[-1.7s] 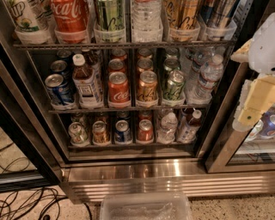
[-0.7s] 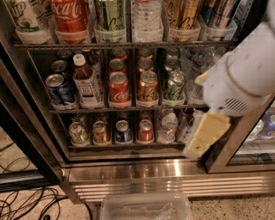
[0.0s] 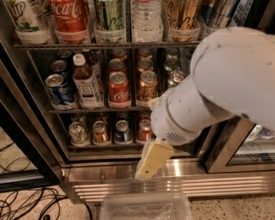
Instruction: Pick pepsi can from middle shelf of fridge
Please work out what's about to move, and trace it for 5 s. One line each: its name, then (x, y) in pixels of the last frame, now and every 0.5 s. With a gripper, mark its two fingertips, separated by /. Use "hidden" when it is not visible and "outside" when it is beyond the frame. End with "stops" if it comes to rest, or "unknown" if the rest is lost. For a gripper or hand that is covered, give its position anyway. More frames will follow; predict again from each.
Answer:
robot gripper: (140, 178)/(149, 103) (132, 181)/(140, 106) (124, 187)/(135, 112) (114, 194)/(130, 122) (99, 188)/(122, 121) (84, 173)/(116, 111) (78, 163)/(115, 104) (73, 160)/(112, 101) (58, 162)/(102, 107) (36, 170)/(83, 110) (19, 160)/(72, 107)

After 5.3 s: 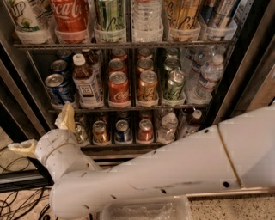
robot gripper: (9, 147)/(68, 102) (22, 126)/(85, 95) (30, 118)/(95, 93) (32, 115)/(87, 95) (33, 113)/(79, 97) (34, 111)/(73, 97) (35, 107)/(71, 95) (36, 104)/(70, 92) (38, 101)/(71, 90) (40, 98)/(72, 88) (44, 92)/(72, 85)

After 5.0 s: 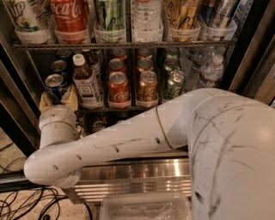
blue pepsi can: (59, 90) (59, 90) (59, 90) (59, 90) (59, 90) (60, 88) (60, 84) (62, 83) (63, 87) (62, 88) (60, 89)
robot gripper: (44, 92)/(72, 85) (45, 91)/(73, 84) (46, 91)/(73, 84) (46, 91)/(71, 84) (46, 90)/(71, 84) (46, 89)/(72, 84) (46, 85)/(73, 82) (47, 84)/(75, 81) (48, 86)/(76, 82) (47, 88)/(75, 84) (45, 90)/(73, 85)

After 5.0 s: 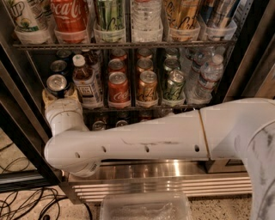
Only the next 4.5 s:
blue pepsi can: (60, 89) (53, 87) (49, 85) (44, 83) (33, 79) (34, 82) (40, 88) (49, 96) (66, 98) (75, 94)
second blue pepsi can: (63, 76) (63, 76) (63, 76) (62, 79) (61, 87) (60, 88) stops
third blue pepsi can: (67, 63) (67, 63) (67, 63) (67, 66) (65, 73) (65, 74) stops
robot gripper: (45, 90)/(73, 85) (39, 90)/(67, 81) (35, 89)/(65, 78) (29, 87)/(60, 75) (18, 85)/(47, 70) (19, 88)/(49, 72) (24, 95)/(55, 78) (32, 104)/(67, 85) (47, 104)/(83, 88) (55, 97)/(90, 86)

